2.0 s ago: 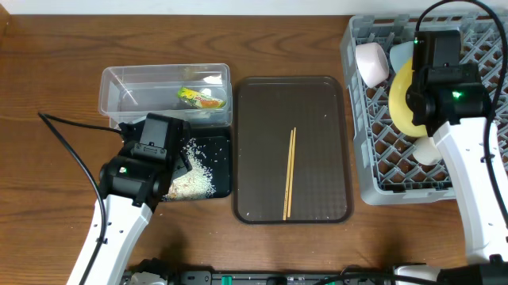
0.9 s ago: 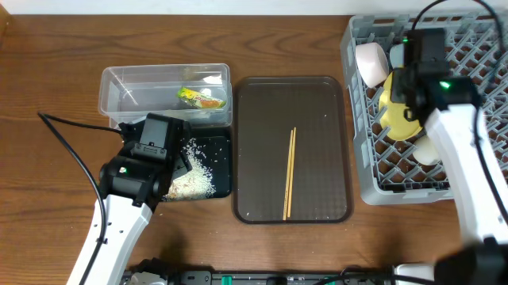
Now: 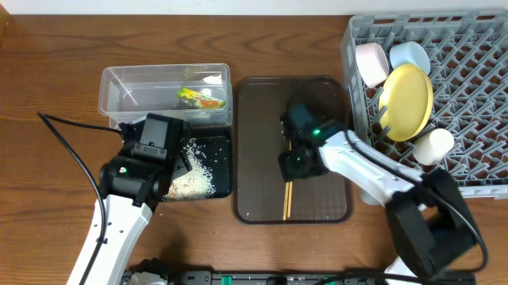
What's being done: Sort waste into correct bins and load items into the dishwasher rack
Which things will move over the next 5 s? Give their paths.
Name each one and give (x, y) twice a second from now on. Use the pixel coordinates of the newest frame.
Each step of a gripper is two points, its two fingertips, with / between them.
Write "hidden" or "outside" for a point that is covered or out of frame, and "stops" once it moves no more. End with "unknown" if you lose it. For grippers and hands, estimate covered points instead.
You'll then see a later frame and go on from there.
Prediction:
wooden chopstick: (292, 173) (297, 173) (304, 173) (304, 173) (308, 173) (328, 159) (359, 132) hidden hidden hidden hidden
wooden chopstick: (288, 175) (291, 175) (294, 175) (294, 175) (294, 175) (294, 175) (294, 175) (294, 175) (294, 175) (294, 175) (302, 175)
robot's right gripper: (285, 173)/(306, 169) (290, 174)/(304, 173) (293, 169)/(312, 167) (304, 169)/(320, 168) (304, 181)/(318, 181) (311, 182)/(311, 182) (351, 131)/(351, 131) (373, 131)/(380, 130) (351, 124)/(362, 123) (293, 158)/(307, 155) (298, 178)/(299, 177)

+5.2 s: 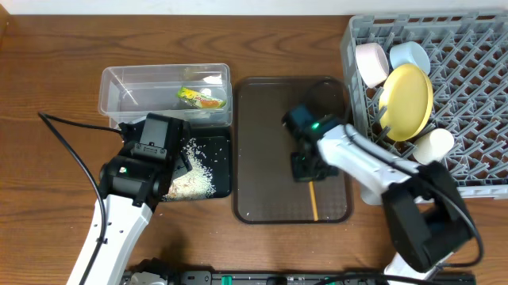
wooden chopstick: (310, 175) (346, 147) (375, 125) hidden hidden hidden hidden hidden hidden hidden hidden
robot's left gripper: (145, 167)/(178, 154) (145, 167)/(178, 154) (145, 167)/(178, 154) (147, 158)/(180, 145) (166, 159)/(199, 158) (152, 174)/(188, 174) (146, 180)/(183, 181) stops
robot's right gripper: (309, 178)/(309, 178) (362, 120)/(362, 120) (374, 120)/(376, 120) (367, 113)/(378, 113) (350, 102)/(378, 101) (362, 132)/(405, 132) (377, 178)/(422, 179) (376, 201)/(420, 203) (386, 171)/(435, 169) (370, 161)/(414, 158) (368, 164)/(412, 160)

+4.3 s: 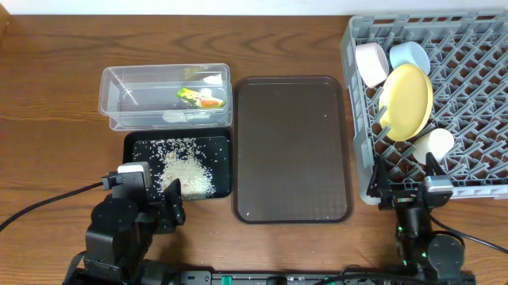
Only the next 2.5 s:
robot's left gripper: (146, 181)/(183, 181) (146, 181)/(183, 181) (146, 181)/(183, 181) (138, 181)/(175, 179) (141, 160)/(176, 160) (149, 160)/(183, 161)
robot's right gripper: (379, 156)/(425, 153) (368, 164)/(412, 160) stops

